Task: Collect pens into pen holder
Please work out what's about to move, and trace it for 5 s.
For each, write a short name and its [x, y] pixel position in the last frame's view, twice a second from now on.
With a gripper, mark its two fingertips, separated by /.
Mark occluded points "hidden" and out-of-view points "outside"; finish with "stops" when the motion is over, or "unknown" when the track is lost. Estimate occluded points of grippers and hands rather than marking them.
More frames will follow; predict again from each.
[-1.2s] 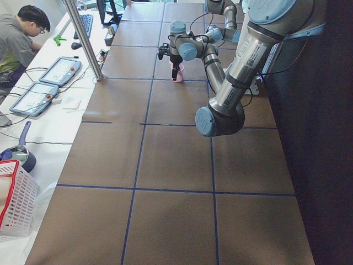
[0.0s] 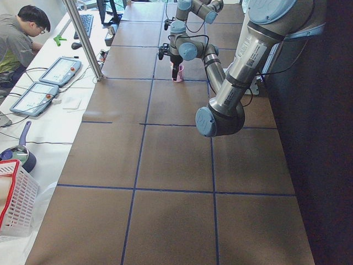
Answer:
robot's left gripper: [175, 81]/[177, 71] [167, 89]/[171, 80] [155, 110]/[162, 99] [149, 135]/[157, 121] [152, 166]/[160, 148] [167, 186]/[172, 167] [171, 190]/[176, 171] [170, 196]/[176, 177] [174, 192]/[179, 173] stops
robot's right gripper: [175, 52]/[176, 45] [171, 37]/[171, 30] [170, 21]/[168, 15] [176, 5]/outside outside outside stops

